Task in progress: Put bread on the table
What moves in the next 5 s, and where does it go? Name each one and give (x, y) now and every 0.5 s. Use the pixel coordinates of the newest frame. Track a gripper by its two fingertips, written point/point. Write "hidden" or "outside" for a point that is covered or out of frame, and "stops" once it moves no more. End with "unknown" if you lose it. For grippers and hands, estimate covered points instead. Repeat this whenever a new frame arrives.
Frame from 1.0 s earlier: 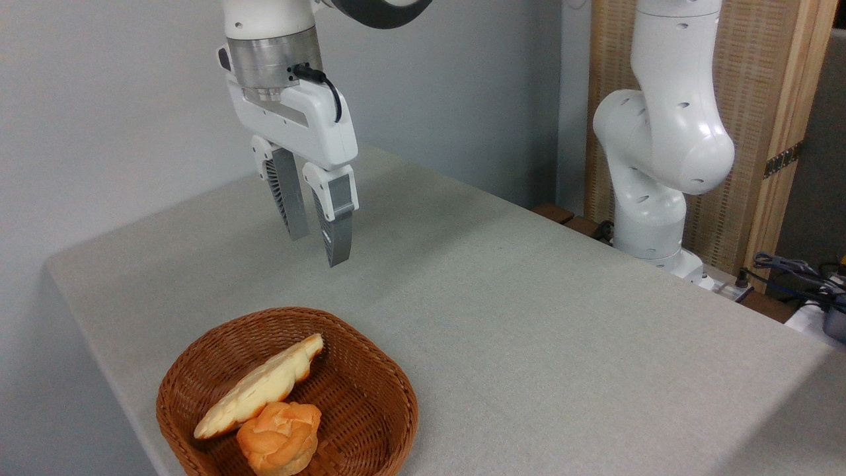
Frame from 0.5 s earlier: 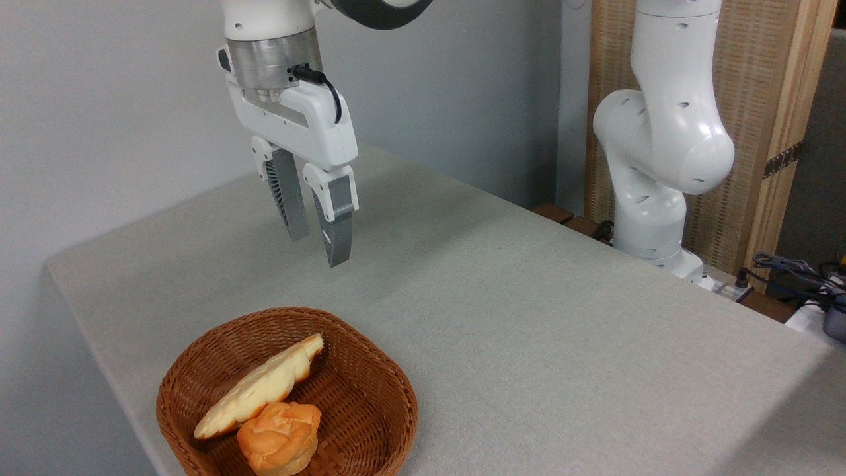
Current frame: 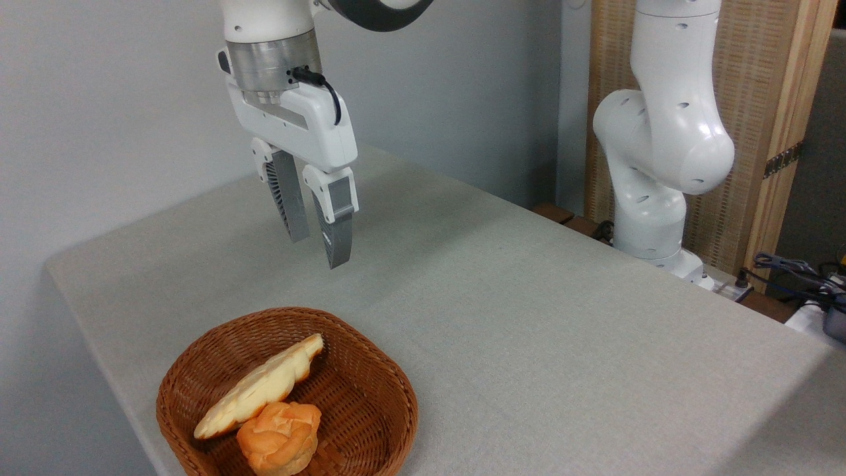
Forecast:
long pale bread: (260, 386) (260, 386) (260, 386) (260, 386) (258, 387) (256, 385) (246, 375) (252, 337) (316, 281) (373, 264) (395, 275)
robot gripper: (300, 241)/(340, 266) (282, 259)/(324, 288) (257, 305)/(299, 338) (251, 347)/(293, 379) (252, 369)/(290, 398) (258, 375)/(282, 396) (247, 365)/(268, 383) (257, 324)/(278, 341) (316, 270)/(339, 285) (370, 257)/(390, 269) (378, 258)/(405, 275)

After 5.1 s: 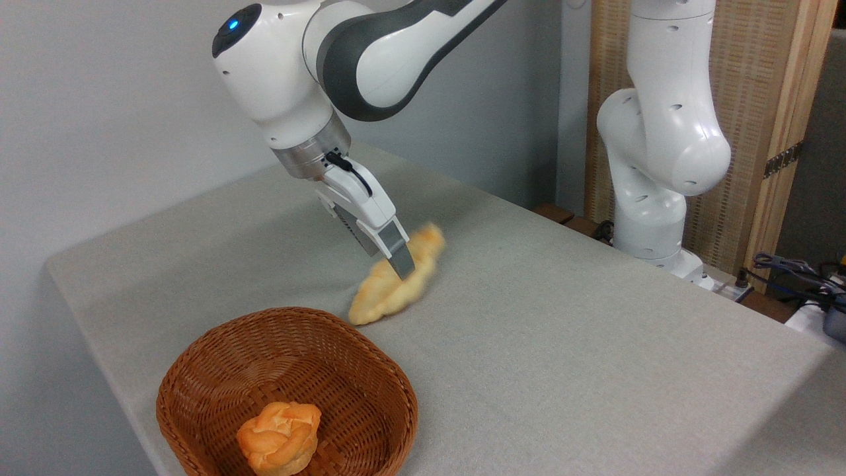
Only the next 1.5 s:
robot gripper: (378, 258)/(406, 276) (341, 247)/(371, 273) (284, 242)/(318, 271) (276, 250)/(315, 279)

